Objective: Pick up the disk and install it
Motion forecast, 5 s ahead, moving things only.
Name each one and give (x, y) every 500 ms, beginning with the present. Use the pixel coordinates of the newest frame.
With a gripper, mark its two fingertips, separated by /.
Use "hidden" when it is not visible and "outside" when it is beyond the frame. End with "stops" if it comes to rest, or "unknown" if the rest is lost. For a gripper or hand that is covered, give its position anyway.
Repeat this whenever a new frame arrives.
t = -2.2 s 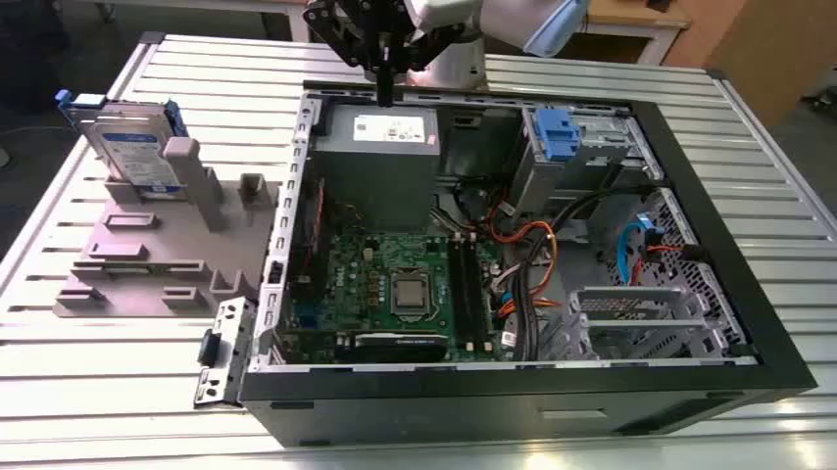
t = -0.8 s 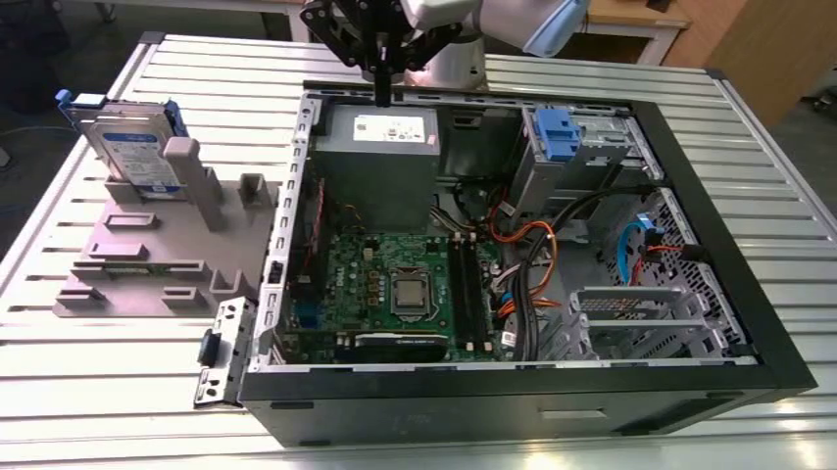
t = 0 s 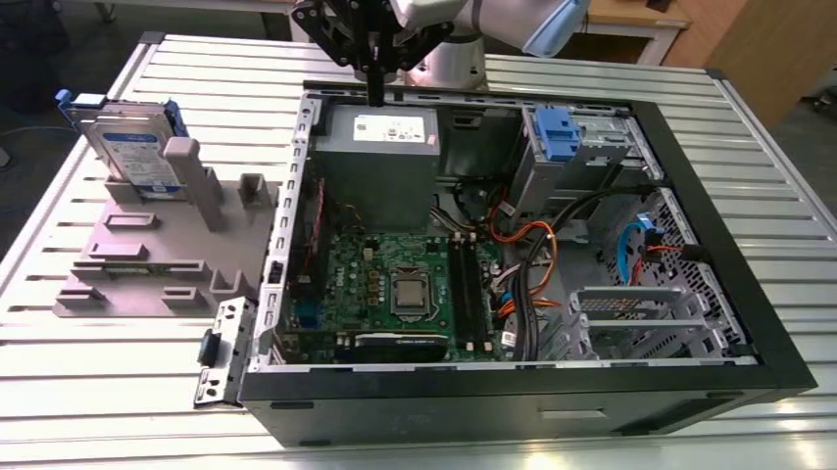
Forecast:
gripper: (378, 101)/(377, 101) (377, 101)/(376, 101) (373, 101)/(372, 101) (370, 101)/(370, 101) (363, 100)/(362, 100) (362, 100)/(361, 100) (357, 100)/(357, 100) stops

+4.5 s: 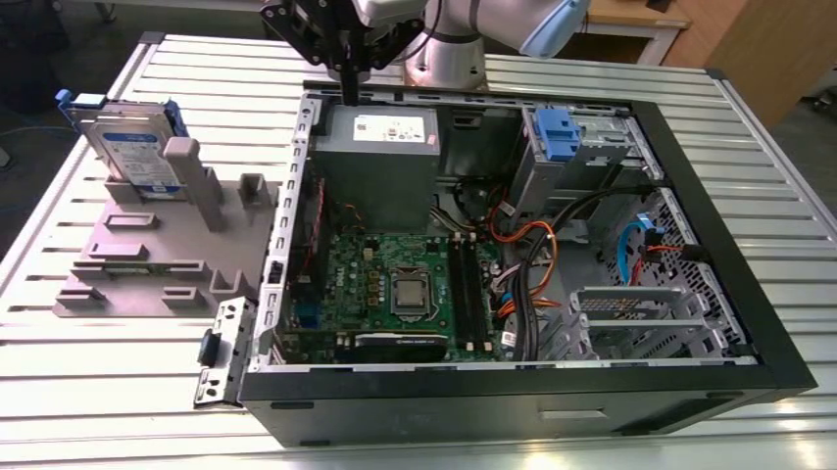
gripper: (353, 100)/(353, 100) (353, 100)/(352, 100) (353, 100)/(352, 100) (352, 101)/(351, 101) (351, 101)/(350, 101) (351, 102)/(350, 102) (340, 109)/(339, 109) (340, 109)/(339, 109) (336, 109)/(335, 109) (329, 108)/(328, 108) (324, 108)/(323, 108)

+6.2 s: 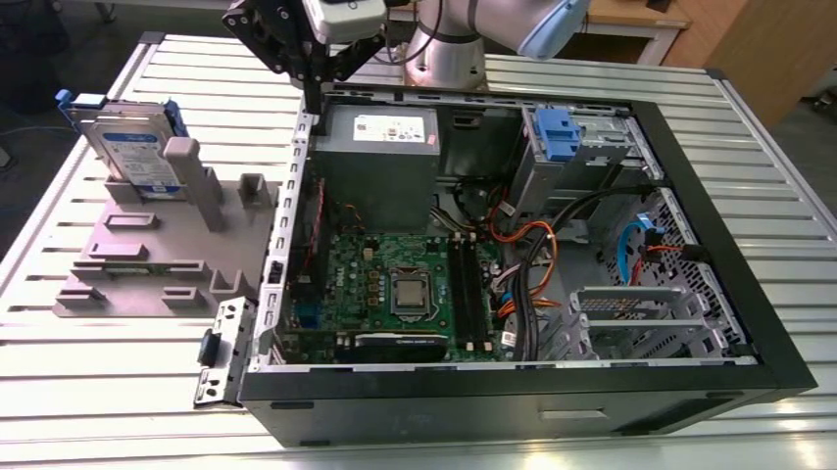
gripper: (318, 108)/(317, 108) (317, 108)/(316, 108) (315, 108)/(315, 108) (314, 108)/(313, 108) (313, 108)/(312, 108) (311, 108)/(311, 108) (310, 108)/(309, 108) (307, 108)/(307, 108) (305, 108)/(304, 108) (302, 108)/(301, 108) (298, 108)/(297, 107)

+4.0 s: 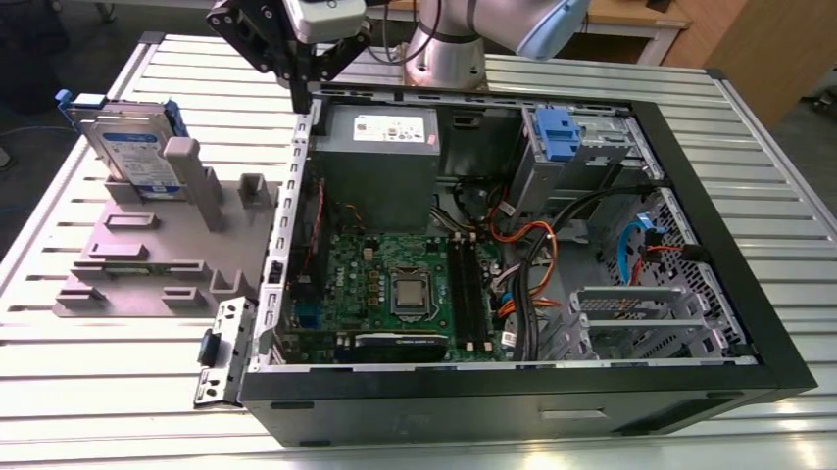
gripper: (305, 108)/(304, 108) (302, 108)/(301, 108) (298, 108)/(297, 107) (293, 107)/(292, 107) (287, 107)/(286, 107) (283, 107)/(282, 107) (280, 107)/(280, 107) (279, 107)/(278, 107) stops

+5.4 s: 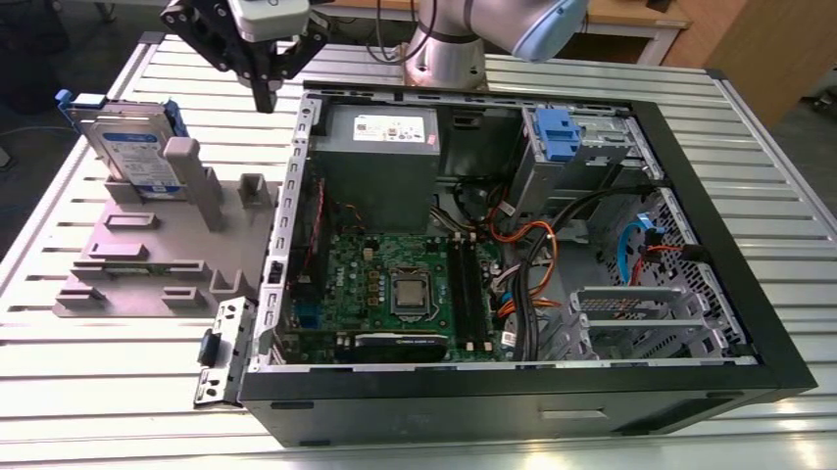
gripper: (268, 107)/(268, 107) (261, 106)/(260, 106) (253, 106)/(253, 106) (252, 105)/(251, 105) (251, 105)/(251, 105) (248, 104)/(247, 104) (243, 104)/(242, 104) stops

